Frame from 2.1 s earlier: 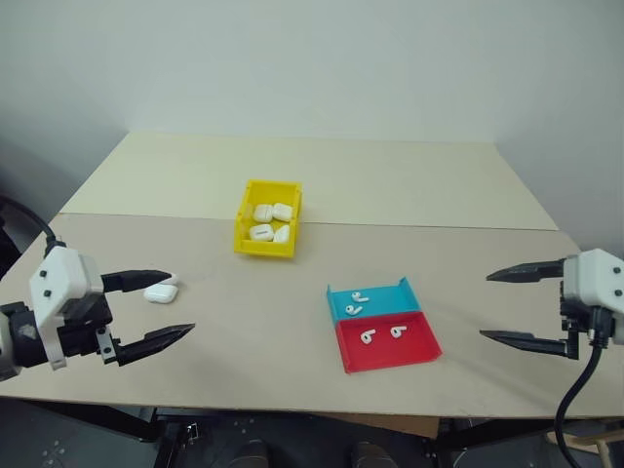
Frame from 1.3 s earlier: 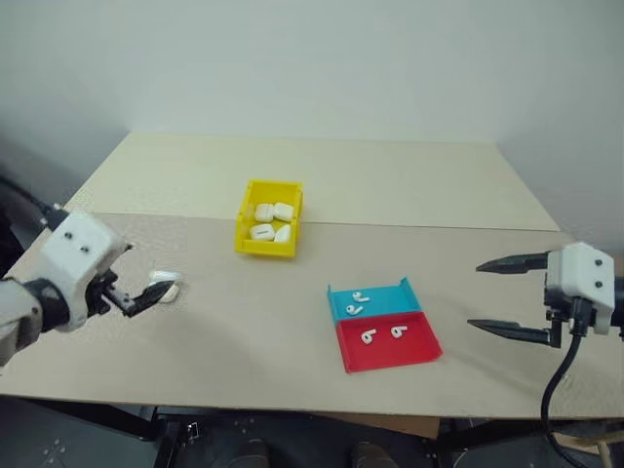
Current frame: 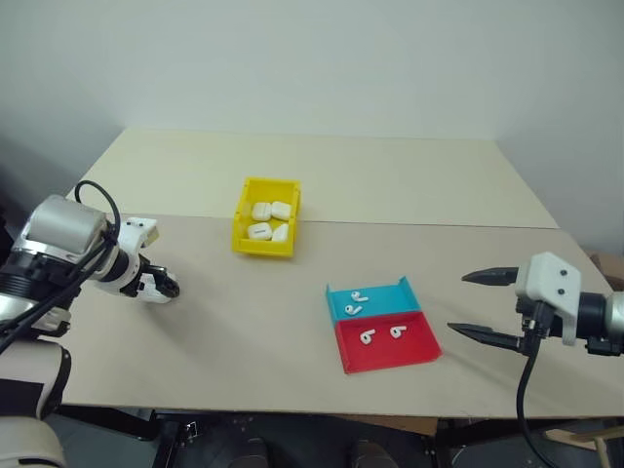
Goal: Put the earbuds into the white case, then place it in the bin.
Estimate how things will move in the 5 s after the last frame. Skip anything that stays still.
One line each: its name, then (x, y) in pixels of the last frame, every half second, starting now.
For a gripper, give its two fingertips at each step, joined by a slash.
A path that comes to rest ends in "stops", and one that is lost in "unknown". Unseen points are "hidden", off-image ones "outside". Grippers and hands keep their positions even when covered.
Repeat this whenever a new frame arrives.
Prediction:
white earbud charging case: (162, 287) (162, 287) (162, 287) (170, 276) (217, 239) (268, 277) (273, 303) (276, 304) (275, 306) stops
left gripper: (148, 282)/(178, 292) (145, 287)/(175, 295) (147, 288)/(179, 295) (158, 276)/(185, 285) (213, 233)/(237, 256) (263, 263)/(284, 298) (272, 286)/(289, 323) (277, 286)/(293, 324) (276, 288)/(290, 325) stops
right gripper: (461, 279)/(447, 325) (459, 279)/(444, 324) (459, 279)/(444, 324) (459, 278)/(444, 323) (451, 273)/(446, 322) (411, 305)/(428, 353) (378, 317)/(391, 350) (365, 325)/(374, 346) (363, 329)/(371, 345) stops

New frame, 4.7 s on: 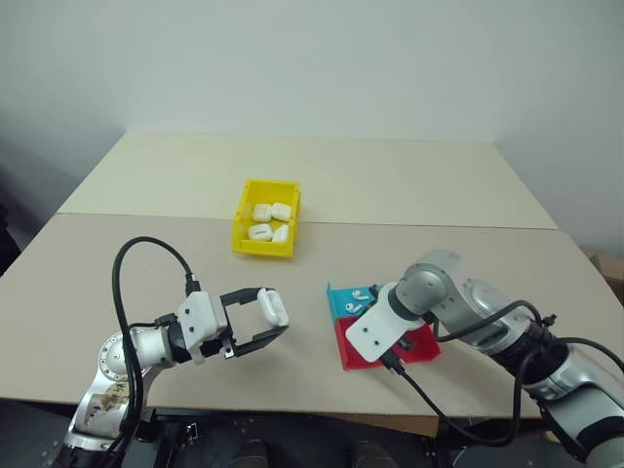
white earbud charging case: (273, 308) (274, 309) (289, 298) (306, 287) (312, 271) (314, 268) (316, 267) (318, 266) (300, 290) (283, 314) (264, 343)
white earbud: hidden hidden hidden (380, 273) (389, 201) (370, 205) (344, 227) (323, 246) (306, 273) (289, 299) (269, 331)
left gripper: (274, 291)/(289, 327) (276, 292)/(290, 329) (295, 279)/(307, 322) (317, 264)/(328, 316) (326, 249)/(336, 304) (328, 245)/(339, 301) (328, 244)/(340, 301) (328, 244)/(341, 300) (310, 268)/(321, 322) (293, 293)/(300, 343) (274, 322)/(278, 371)
right gripper: (363, 331)/(370, 344) (364, 332)/(368, 343) (367, 305)/(370, 319) (374, 264)/(373, 281) (386, 186)/(382, 204) (366, 190)/(362, 210) (338, 213)/(336, 236) (316, 232)/(315, 256) (334, 231)/(334, 257) (353, 230)/(353, 257) (368, 243)/(370, 270)

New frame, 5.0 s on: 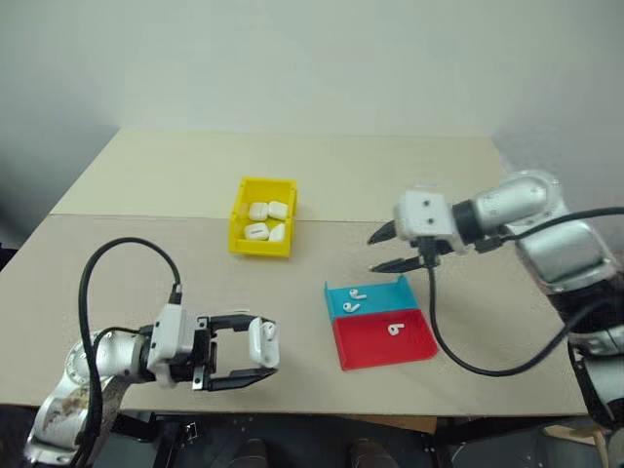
white earbud charging case: (264, 343) (265, 349) (265, 351) (267, 351) (269, 351) (269, 350) (268, 349) (269, 348) (279, 333) (304, 297) (330, 260)
white earbud: (269, 331) (269, 337) (269, 339) (270, 338) (273, 339) (272, 339) (272, 338) (273, 336) (283, 320) (308, 284) (332, 248)
white earbud: (360, 297) (360, 297) hidden hidden hidden hidden hidden hidden hidden hidden (399, 203)
left gripper: (274, 322)/(278, 371) (273, 327)/(279, 375) (272, 329)/(278, 376) (274, 329)/(280, 375) (276, 329)/(281, 375) (276, 329)/(281, 375) (276, 328)/(281, 374) (276, 326)/(282, 372) (286, 311)/(294, 357) (310, 276)/(323, 322) (334, 240)/(351, 287)
right gripper: (368, 243)/(370, 270) (359, 267)/(361, 288) (354, 283)/(357, 300) (354, 287)/(356, 302) (353, 288)/(356, 302) (353, 289)/(356, 302) (353, 289)/(356, 302) (354, 290)/(356, 302) (362, 275)/(362, 286) (381, 236)/(377, 248) (400, 197)/(393, 210)

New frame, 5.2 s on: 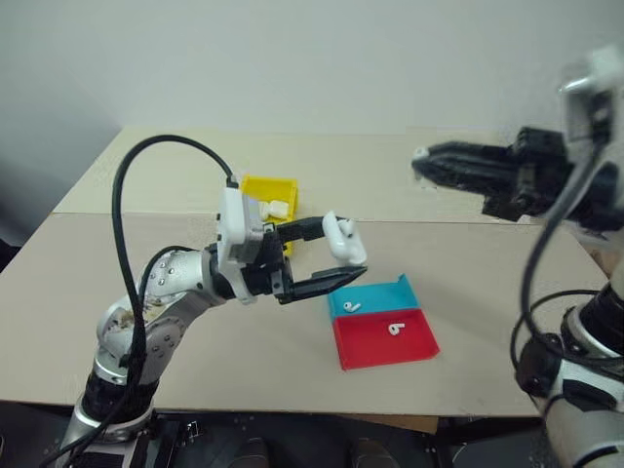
white earbud charging case: (344, 240) (351, 231) (353, 228) (355, 227) (354, 227) (352, 230) (357, 239) (365, 250) (361, 252) (359, 250) (352, 232)
white earbud: (347, 227) (355, 219) (358, 215) (360, 214) (358, 214) (357, 218) hidden hidden hidden hidden hidden
white earbud: (419, 159) (410, 167) (388, 218) (371, 223) (367, 227) (365, 237) (368, 248) (372, 259) (369, 262) hidden hidden
left gripper: (350, 220)/(368, 268) (357, 212)/(376, 264) (360, 208)/(378, 261) (361, 207)/(381, 260) (361, 207)/(380, 260) (358, 210)/(376, 263) (361, 219)/(380, 269) (366, 229)/(383, 273) (362, 234)/(378, 278) (359, 229)/(373, 273) (349, 212)/(367, 254)
right gripper: (426, 148)/(411, 163) (420, 155)/(403, 172) (397, 204)/(383, 226) (378, 208)/(364, 229) (372, 213)/(359, 233) (367, 220)/(359, 249) (357, 227)/(354, 249) (333, 239)/(334, 244) (346, 242)/(347, 247) (369, 235)/(371, 240) (377, 235)/(378, 240)

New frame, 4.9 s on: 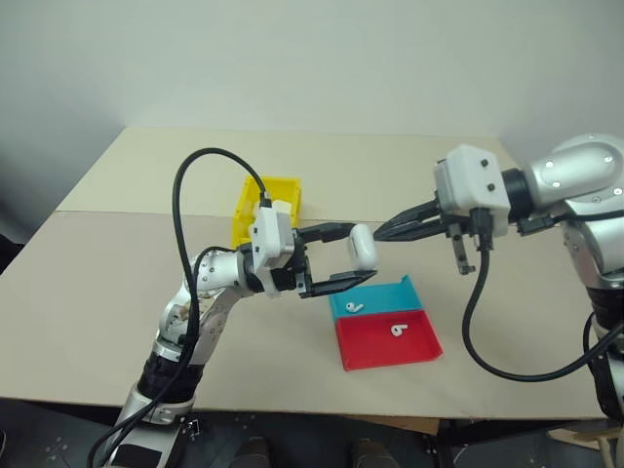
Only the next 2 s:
white earbud charging case: (363, 248) (308, 171) (268, 206) hidden (259, 230)
left gripper: (362, 226)/(377, 272) (296, 156)/(327, 184) (257, 197)/(283, 206) (246, 197)/(291, 203) (216, 232)/(245, 263)
right gripper: (372, 234)/(374, 239) (396, 239)/(395, 244) (390, 253)/(390, 258) (390, 257)/(390, 261) (450, 289)/(450, 293)

